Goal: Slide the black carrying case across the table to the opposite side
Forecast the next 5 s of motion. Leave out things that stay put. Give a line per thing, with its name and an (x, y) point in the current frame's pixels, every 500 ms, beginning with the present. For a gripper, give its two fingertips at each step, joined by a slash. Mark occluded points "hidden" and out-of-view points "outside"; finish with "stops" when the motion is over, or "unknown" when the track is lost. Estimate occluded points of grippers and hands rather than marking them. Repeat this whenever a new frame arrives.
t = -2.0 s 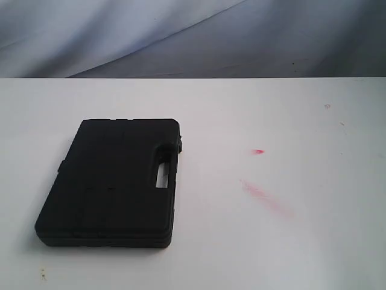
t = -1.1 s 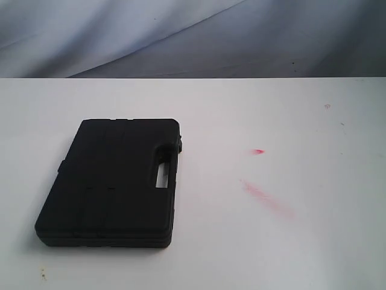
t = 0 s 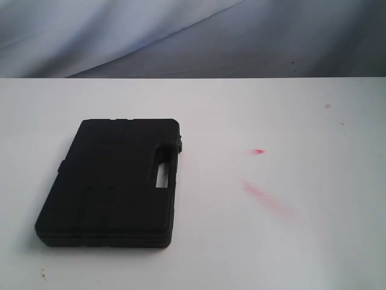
robot's left gripper: outside outside outside outside (53, 144)/(53, 144) (179, 149)/(179, 149) (180, 153)/(182, 153) (169, 153)/(196, 154) (166, 167)/(191, 169) (169, 174)/(189, 174) (169, 180)/(189, 179)

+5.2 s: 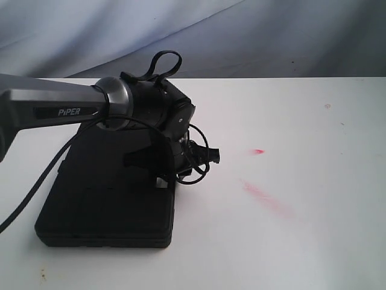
black carrying case: (113, 182) (141, 181) (169, 181) (192, 180) stops
robot's left gripper: (172, 179)/(185, 179) (192, 168)/(201, 167) (228, 178)/(237, 177) (247, 177)/(255, 176) (246, 177)/(255, 177) (239, 169)/(258, 169) (259, 132)/(263, 133) (326, 89)/(326, 89) (348, 43)/(348, 43) outside (134, 39)/(134, 39)

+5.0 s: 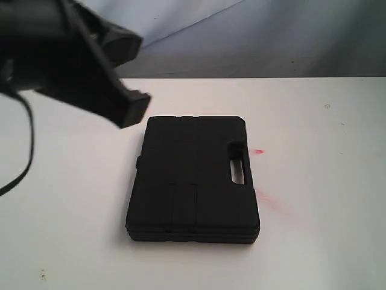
robot's left gripper: (134, 39)/(134, 39) (48, 79)/(48, 79) (24, 84)/(24, 84) outside outside outside outside outside outside stops

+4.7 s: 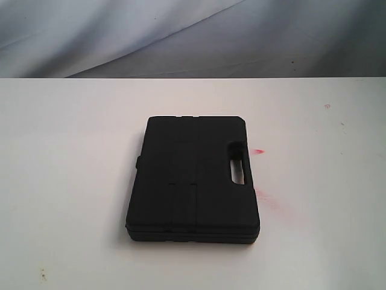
black carrying case: (194, 180) (194, 180) (194, 180) (194, 180) (194, 180) (194, 180) (194, 180) (194, 180) (197, 181) (211, 184) (226, 188)
robot's right gripper: outside outside outside outside (350, 59)/(350, 59) (251, 142)/(251, 142) (246, 158)/(249, 158) (238, 161)/(258, 160) (235, 172)/(254, 171) (239, 176)/(248, 176) (264, 178)/(273, 177)

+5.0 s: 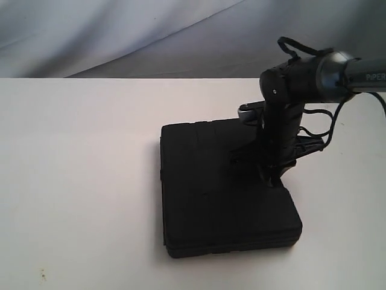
black carrying case: (226, 188) (263, 186) (288, 186) (296, 185) (300, 184) (299, 184) stops
robot's right gripper: (264, 178)/(273, 177) (302, 180)/(310, 179) (328, 183)/(336, 183) (341, 183)/(350, 182) (338, 182)/(347, 182) (336, 182)/(345, 182) (335, 181)/(343, 181) (329, 176)/(343, 176) (333, 147)/(349, 147) (363, 52)/(379, 51) outside

